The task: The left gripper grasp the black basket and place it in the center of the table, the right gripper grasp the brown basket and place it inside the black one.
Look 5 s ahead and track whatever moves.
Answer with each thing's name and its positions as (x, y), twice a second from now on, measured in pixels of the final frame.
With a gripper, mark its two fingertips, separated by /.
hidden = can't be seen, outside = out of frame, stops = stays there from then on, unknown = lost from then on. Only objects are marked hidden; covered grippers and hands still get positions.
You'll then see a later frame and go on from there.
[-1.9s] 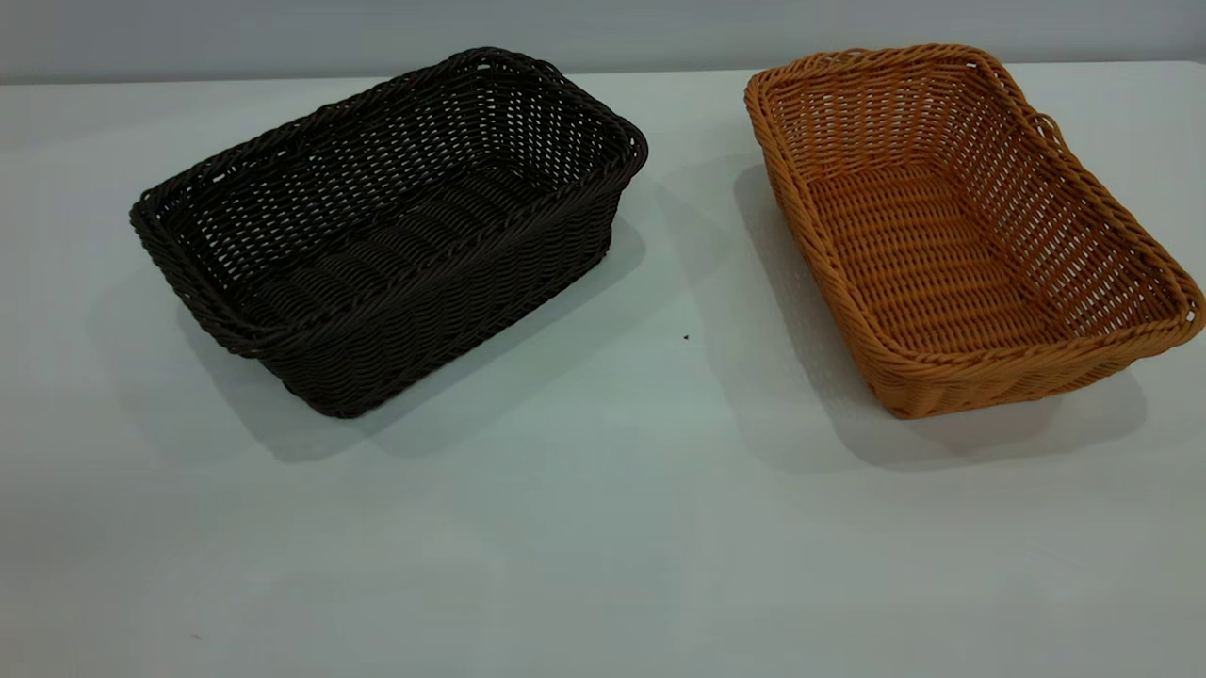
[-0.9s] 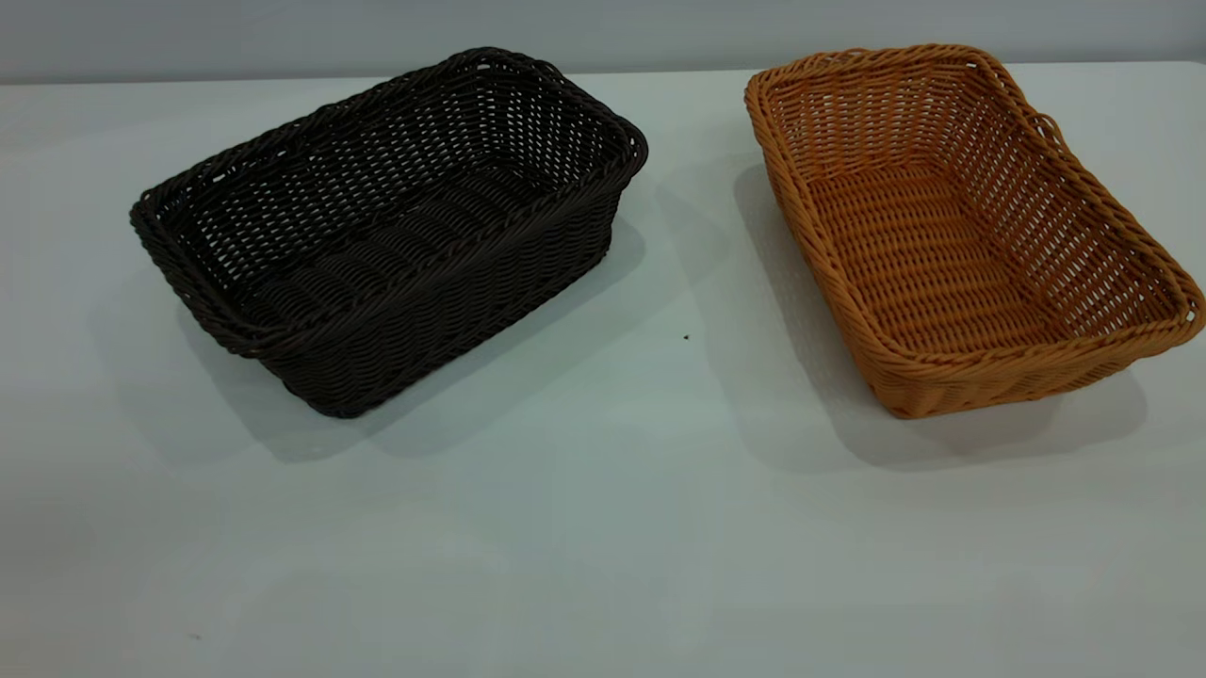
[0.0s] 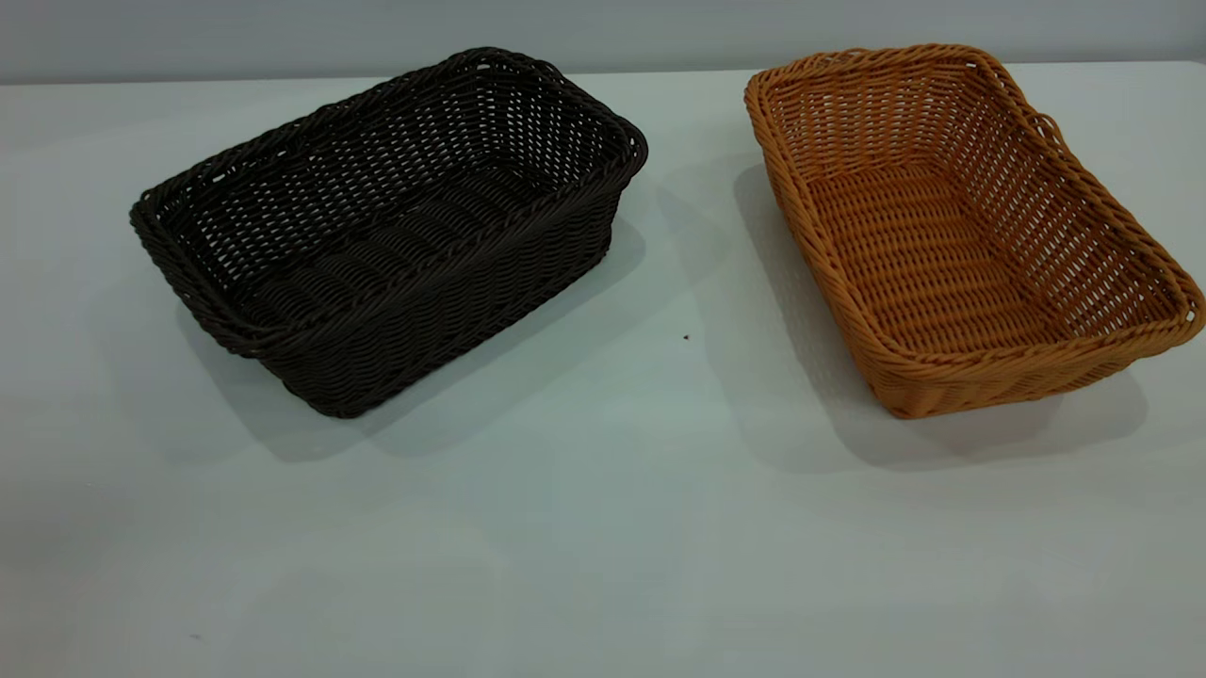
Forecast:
brown wicker basket: (965, 232) (965, 232) (965, 232) (965, 232) (965, 232) (965, 232) (965, 232) (965, 232) (965, 232) (965, 232) (950, 210)
robot's left gripper: outside outside outside outside outside outside/(16, 178) (48, 226)/(128, 173) (89, 278)/(168, 229) (169, 320)/(242, 277) (227, 339)/(297, 301) (252, 340)/(277, 326)
robot's right gripper: outside outside outside (1021, 305)/(1090, 393) (981, 324)/(1026, 409) (974, 323)/(1018, 403) (985, 321)/(1031, 400) (987, 321)/(1033, 401) (1005, 328)/(1053, 406) (989, 339)/(1034, 410) (997, 387)/(1004, 399)

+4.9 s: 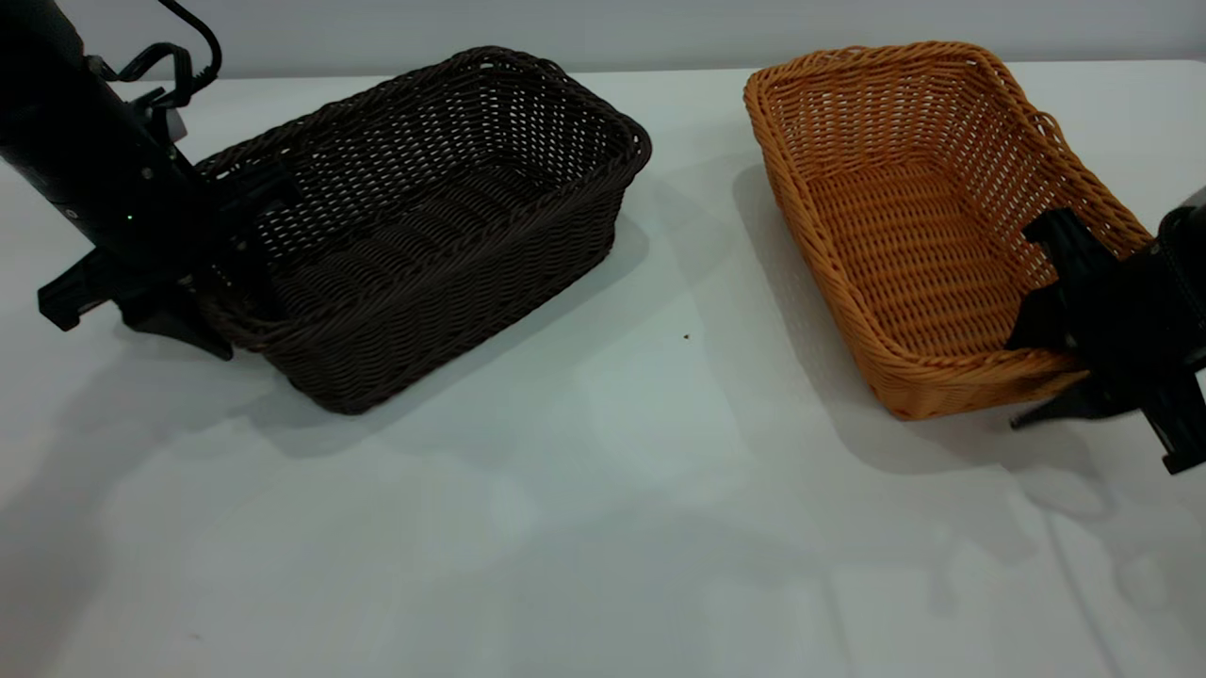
black wicker basket: (396, 226) (467, 258) (539, 291) (563, 303) (569, 306) (554, 311) (536, 317) stops
brown wicker basket: (965, 232) (902, 141) (839, 50) (737, 65) (673, 101) (541, 166) (497, 214) (518, 228) (537, 235) (548, 241) (548, 241)
robot's left gripper: (242, 343)/(285, 320) (263, 356)/(274, 351) (355, 326)/(366, 324) (368, 331)/(387, 327) (278, 183)/(360, 172) outside outside outside outside outside outside
robot's right gripper: (997, 389)/(1017, 419) (1017, 251)/(1023, 259) (1012, 76)/(1021, 82) (977, 94)/(986, 100) (915, 122)/(924, 127) (764, 224)/(774, 228) (735, 261)/(744, 264) (744, 259)/(764, 264) (751, 200)/(828, 213) outside outside

